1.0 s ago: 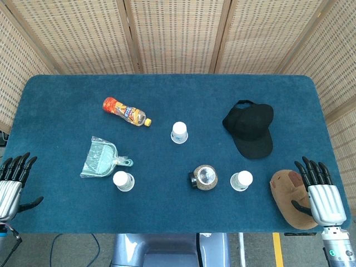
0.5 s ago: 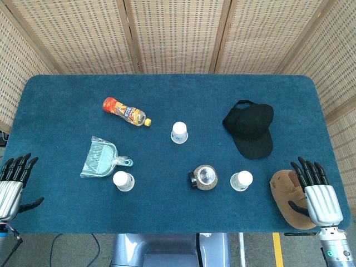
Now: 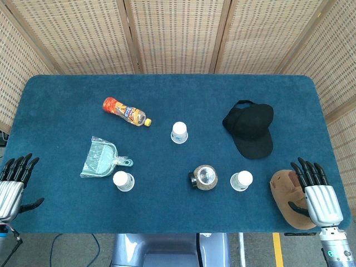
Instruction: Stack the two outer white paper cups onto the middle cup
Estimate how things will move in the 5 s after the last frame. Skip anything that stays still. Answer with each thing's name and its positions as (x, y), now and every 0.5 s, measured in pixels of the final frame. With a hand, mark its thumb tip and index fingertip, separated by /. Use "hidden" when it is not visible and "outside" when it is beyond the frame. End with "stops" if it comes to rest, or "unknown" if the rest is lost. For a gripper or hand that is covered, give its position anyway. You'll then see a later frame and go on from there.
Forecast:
white paper cup: (241, 181) (241, 181) (241, 181) (241, 181) (241, 182) (238, 176) (219, 159) (192, 145) (178, 135) (174, 130) (177, 128)
left robot hand: (44, 199)/(39, 158) (43, 198)/(37, 157) (43, 198)/(38, 157) (43, 197)/(38, 157) (43, 197)/(38, 157) (43, 197)/(38, 157) (42, 196)/(36, 156) (37, 193)/(29, 153) (37, 191)/(30, 151) (39, 191)/(32, 152) (41, 192)/(35, 152)
right robot hand: (288, 202)/(291, 163) (285, 201)/(288, 161) (261, 194)/(255, 163) (246, 191)/(239, 164) (245, 190)/(241, 168) (242, 185)/(238, 165) (224, 169)/(220, 148) (197, 154)/(192, 133) (183, 143)/(177, 123) (178, 138)/(172, 118) (181, 135)/(174, 113)

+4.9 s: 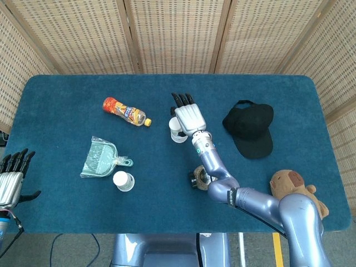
white paper cup: (123, 181) (123, 181) (123, 181) (123, 181) (123, 181) (123, 181) (123, 181) (124, 180) (133, 163) (151, 137) (171, 129)
left robot hand: (41, 191)/(34, 152) (42, 192)/(37, 153) (47, 196)/(43, 156) (60, 197)/(60, 158) (83, 188)/(91, 161) (104, 187)/(114, 163) (112, 188)/(121, 167) (116, 188)/(125, 168) (124, 172)/(134, 151) (144, 146)/(152, 125) (162, 137)/(171, 117)
right robot hand: (179, 133)/(172, 113) (191, 139)/(181, 111) (233, 158)/(232, 129) (260, 175)/(261, 145) (268, 181)/(269, 149) (271, 178)/(273, 148) (272, 177)/(275, 147) (273, 177)/(276, 146) (276, 175)/(281, 144) (280, 173)/(286, 143) (282, 171)/(289, 142)

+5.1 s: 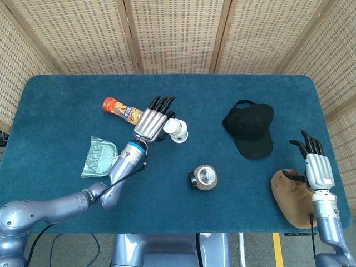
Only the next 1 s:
left robot hand: (166, 136)/(175, 115) (170, 136)/(185, 103) (154, 147)/(164, 112)

